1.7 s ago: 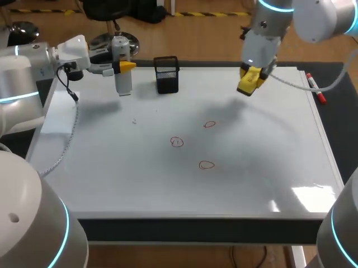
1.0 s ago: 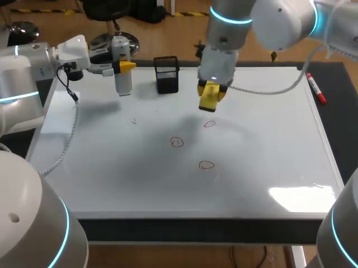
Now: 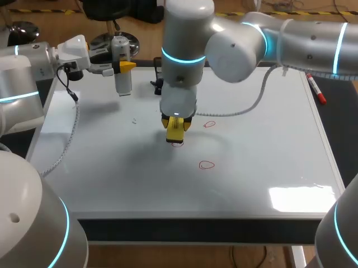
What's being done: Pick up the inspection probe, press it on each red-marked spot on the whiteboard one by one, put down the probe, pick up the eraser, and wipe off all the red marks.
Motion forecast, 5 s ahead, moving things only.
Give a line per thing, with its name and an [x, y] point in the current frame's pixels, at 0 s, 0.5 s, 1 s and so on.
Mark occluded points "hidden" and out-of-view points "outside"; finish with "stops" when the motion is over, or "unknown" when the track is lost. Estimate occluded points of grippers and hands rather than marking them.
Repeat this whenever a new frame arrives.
yellow whiteboard eraser: [176, 128] [173, 136] [172, 141] [176, 142] [181, 143] [185, 140] [186, 130] [203, 108] [230, 95] [248, 90] [257, 88]
robot's right gripper: [177, 127] [170, 136] [172, 139] [174, 141] [181, 142] [189, 143] [188, 134] [202, 107] [232, 94] [253, 91] [260, 90]

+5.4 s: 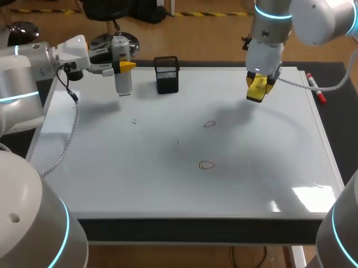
grey inspection probe: [122, 66] [129, 66] [137, 66] [154, 72] [175, 77] [192, 82] [200, 88] [206, 94] [209, 98] stops
robot's left gripper: [128, 56] [128, 55] [143, 55] [161, 61] [185, 70] [200, 74] [209, 80] [214, 86] [218, 91] [219, 94] [219, 94]

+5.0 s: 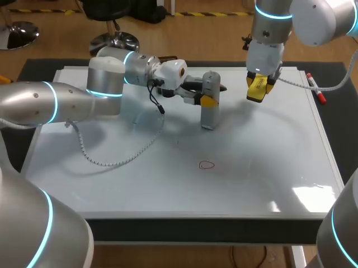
grey inspection probe: [210, 100] [210, 100] [209, 95] [201, 81] [179, 69] [153, 64] [129, 60] [119, 63] stops
yellow whiteboard eraser: [258, 87] [258, 87] [258, 87] [258, 87] [258, 87] [258, 87] [258, 87] [258, 87] [258, 87] [254, 88] [231, 94]
robot's left gripper: [219, 94] [218, 94] [218, 89] [212, 75] [187, 61] [161, 56] [137, 52] [125, 54] stops
robot's right gripper: [260, 88] [260, 88] [260, 88] [260, 88] [260, 88] [260, 88] [260, 88] [260, 88] [260, 88] [256, 88] [233, 93]

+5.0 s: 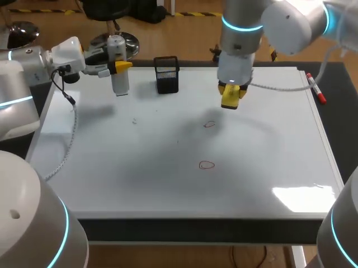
yellow whiteboard eraser: [231, 94] [211, 108] [205, 116] [202, 122] [202, 125] [204, 127] [210, 127] [216, 128] [219, 127] [227, 115] [244, 102]
robot's right gripper: [233, 93] [213, 106] [204, 115] [202, 121] [202, 124] [204, 126] [210, 126] [217, 127] [220, 126] [227, 113] [245, 100]

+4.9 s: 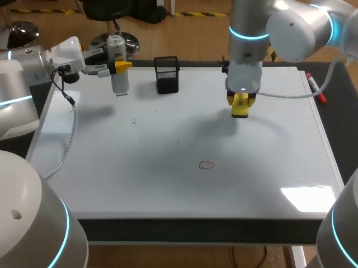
grey inspection probe: [119, 65] [119, 65] [119, 65] [119, 65] [119, 65] [136, 75] [161, 89] [185, 109] [199, 127] [207, 140] [210, 142]
yellow whiteboard eraser: [241, 104] [260, 94] [276, 88] [276, 83] stops
robot's left gripper: [124, 55] [124, 55] [124, 55] [124, 55] [124, 55] [139, 64] [168, 78] [196, 101] [208, 119] [217, 133] [220, 135]
robot's right gripper: [242, 103] [261, 94] [277, 89] [277, 85] stops

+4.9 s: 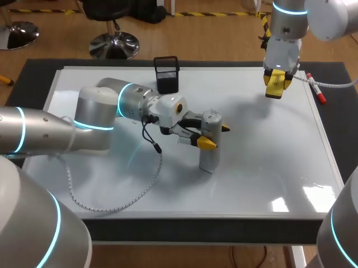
grey inspection probe: [210, 142] [211, 142] [211, 142] [211, 142] [211, 142] [212, 140] [207, 129] [186, 107] [165, 85] [146, 76] [135, 76]
robot's left gripper: [220, 135] [220, 135] [220, 136] [220, 137] [220, 137] [221, 135] [220, 122] [202, 91] [173, 72] [153, 67] [141, 67]

